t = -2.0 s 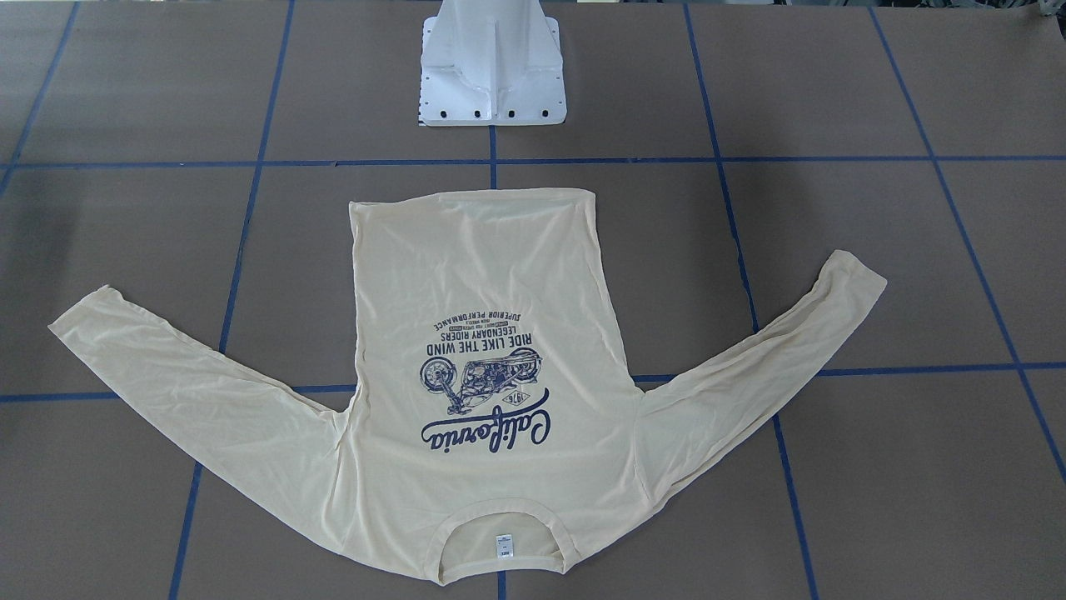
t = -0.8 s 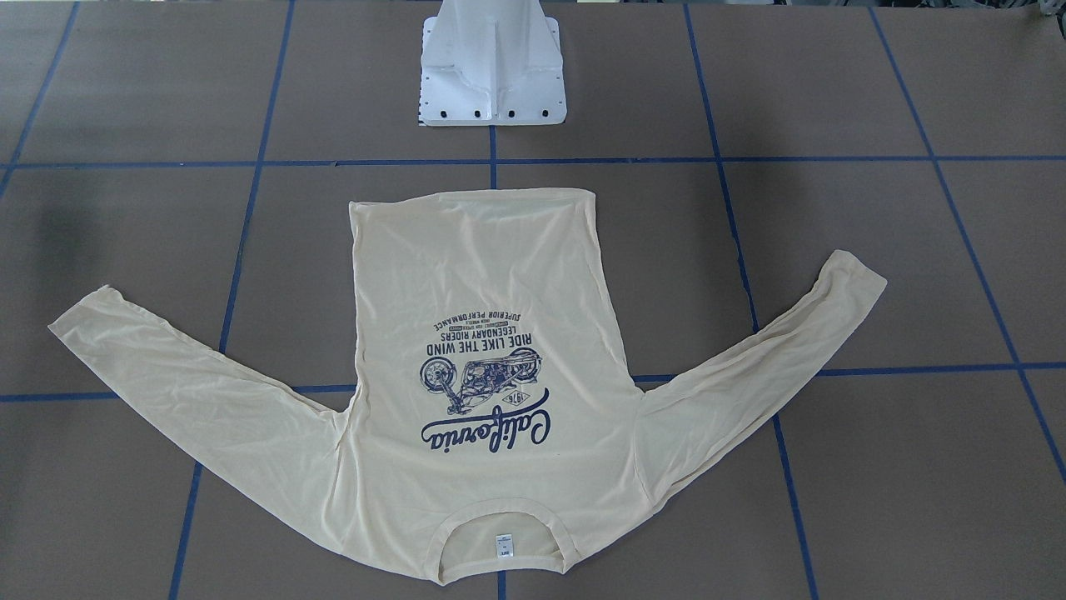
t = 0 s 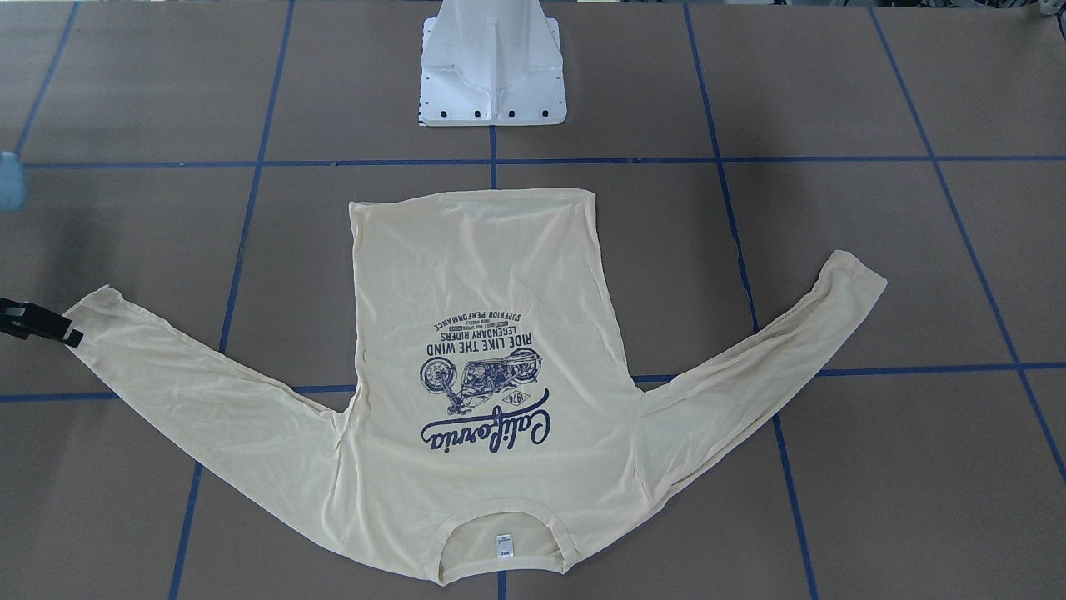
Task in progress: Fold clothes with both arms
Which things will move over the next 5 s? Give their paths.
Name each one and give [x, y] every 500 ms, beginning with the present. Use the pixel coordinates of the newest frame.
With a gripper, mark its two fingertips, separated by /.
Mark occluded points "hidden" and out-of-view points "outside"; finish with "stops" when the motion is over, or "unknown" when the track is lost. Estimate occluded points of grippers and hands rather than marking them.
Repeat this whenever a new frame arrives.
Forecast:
robot's right gripper: [78, 340]/[31, 334] [85, 336]/[41, 329] [79, 329]/[41, 323] [77, 330]/[48, 325] [67, 328]/[62, 327] [64, 325]/[64, 325] [71, 327]/[43, 322] [71, 329]/[41, 323] [69, 330]/[47, 326] [59, 327]/[59, 327] [61, 325]/[61, 325]

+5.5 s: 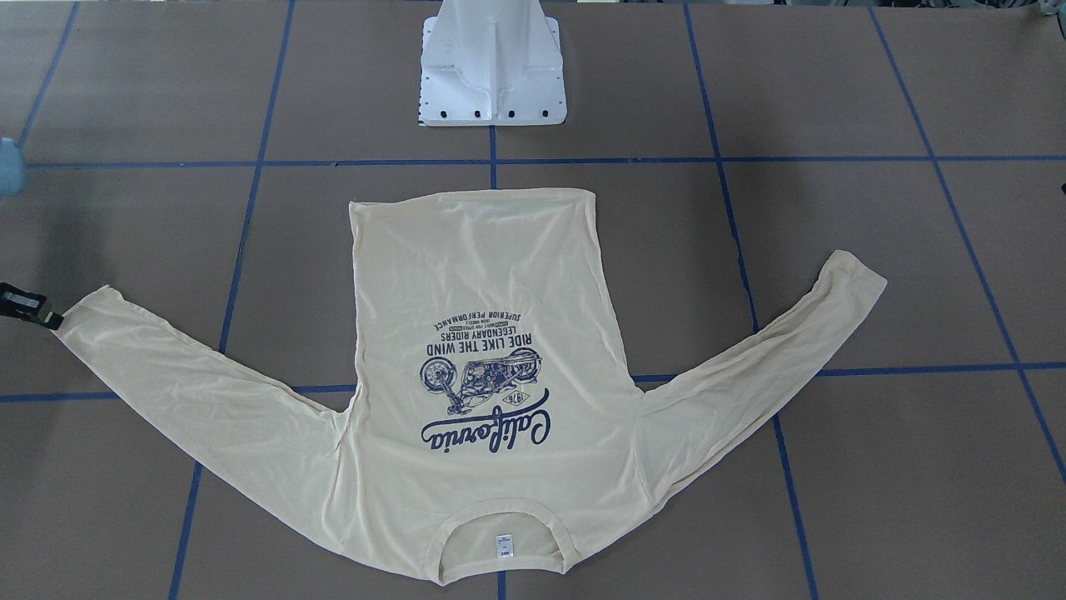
cream long-sleeve printed shirt: [476, 400] [476, 400] [476, 400] [476, 400] [476, 400] [478, 400] [483, 401] [492, 402] [505, 402] [510, 400] [515, 398]
robot's left gripper: outside outside outside outside outside outside outside/[1059, 183] stops
robot's right gripper: [59, 324]/[58, 324] [62, 328]/[41, 324] [68, 330]/[32, 323] [69, 331]/[39, 324] [63, 327]/[62, 327] [82, 312]/[81, 311] [191, 314]/[190, 313] [316, 348]/[314, 347] [446, 374]/[445, 373] [548, 367]/[546, 367] [589, 351]/[587, 351]

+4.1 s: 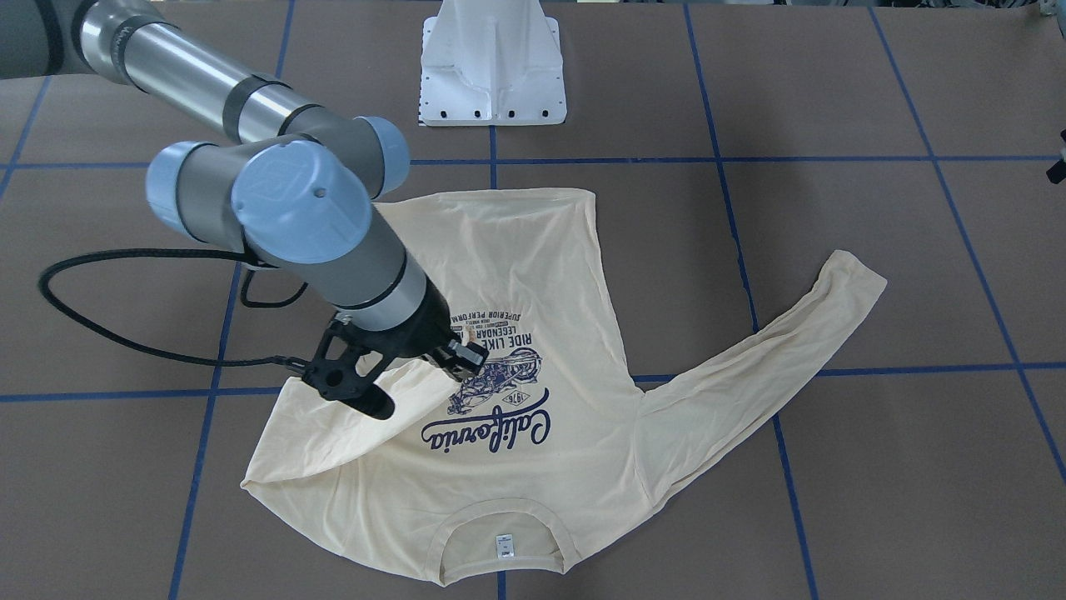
robot's left gripper: outside/[1053, 181] outside/[1053, 181] outside/[1053, 182] outside/[1053, 182] outside/[1050, 182] [1041, 236]/[983, 215] [980, 288]/[930, 273] [931, 287]/[893, 276] [914, 286]/[884, 277] [906, 285]/[876, 276] [897, 287]/[871, 279]
robot's right gripper: [463, 374]/[462, 373] [555, 365]/[553, 365] [594, 349]/[593, 349] [619, 340]/[617, 340] [636, 339]/[604, 335] [616, 324]/[553, 317] [483, 317]/[426, 308] [428, 313]/[374, 303] [407, 317]/[354, 305] [370, 320]/[319, 305] [356, 321]/[306, 306]

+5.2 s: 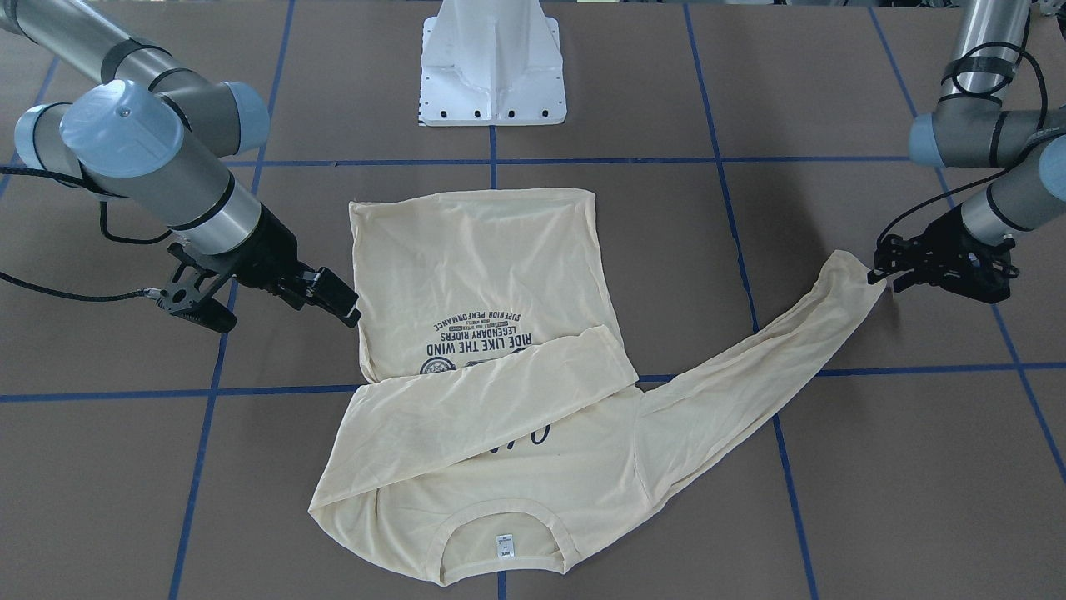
cream long-sleeve printed shirt: [518, 397] [518, 397] [518, 397] [515, 397] [508, 399] [502, 400] [498, 399] stops
robot's left gripper: [895, 288]/[869, 280] [891, 290]/[870, 283] [875, 284]/[875, 284] [831, 268]/[831, 268] [709, 299]/[709, 299] [593, 314]/[592, 314] [488, 329]/[487, 329] [424, 332]/[424, 332] [391, 340]/[391, 340] [402, 344]/[398, 343] [417, 336]/[372, 323]
robot's right gripper: [354, 321]/[305, 306] [355, 321]/[305, 306] [354, 321]/[305, 305] [287, 330]/[242, 309] [198, 340]/[153, 319] [148, 346]/[104, 324] [121, 353]/[77, 330] [101, 356]/[57, 334] stops

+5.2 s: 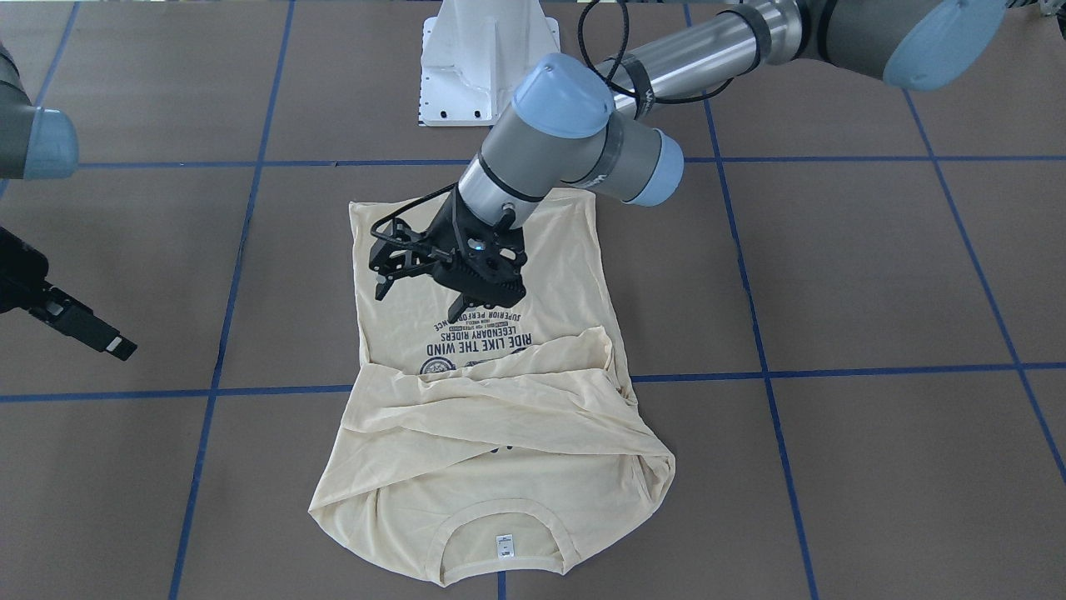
robot's left gripper: [441, 320]/[384, 301] [529, 266]/[468, 241] [587, 248]/[531, 226] [617, 253]/[562, 235] [618, 251]/[563, 234] [619, 252]/[564, 236] [628, 246]/[577, 239] [623, 219]/[582, 223] [599, 189]/[567, 195] [592, 187]/[566, 192] [588, 188]/[564, 193]
robot's right gripper: [129, 352]/[88, 327] [256, 307]/[221, 280] [349, 243]/[321, 219] [374, 215]/[352, 194] [365, 218]/[346, 199] [357, 217]/[346, 205] [346, 203]/[345, 203] [337, 197]/[336, 197] stops

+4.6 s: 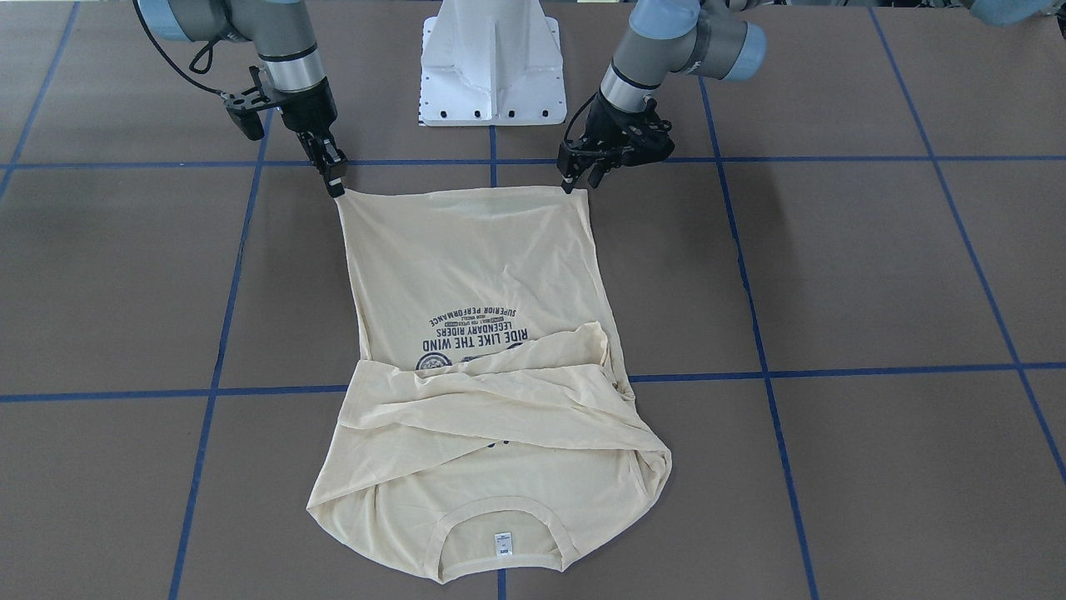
cream long-sleeve printed shirt: [486, 393] [486, 393] [486, 393] [485, 384] [483, 366] [487, 355] [490, 344] [493, 341] [495, 355] [497, 365] [499, 366]
robot's left gripper: [591, 187]/[566, 192] [588, 189]/[565, 194] [584, 193]/[568, 196] [576, 189]/[575, 189] [583, 153]/[583, 153] [573, 89]/[573, 89] [582, 117]/[581, 117] [621, 215]/[620, 215] [645, 276]/[645, 276] [650, 319]/[649, 319] [649, 353]/[649, 353]
robot's right gripper: [337, 197]/[337, 196] [337, 197]/[336, 197] [337, 197]/[337, 196] [338, 196]/[337, 195] [337, 172]/[337, 172] [337, 125]/[337, 125] [326, 158]/[326, 157] [326, 245]/[325, 245] [307, 334]/[306, 333] [323, 423]/[323, 421] [335, 437]/[335, 436]

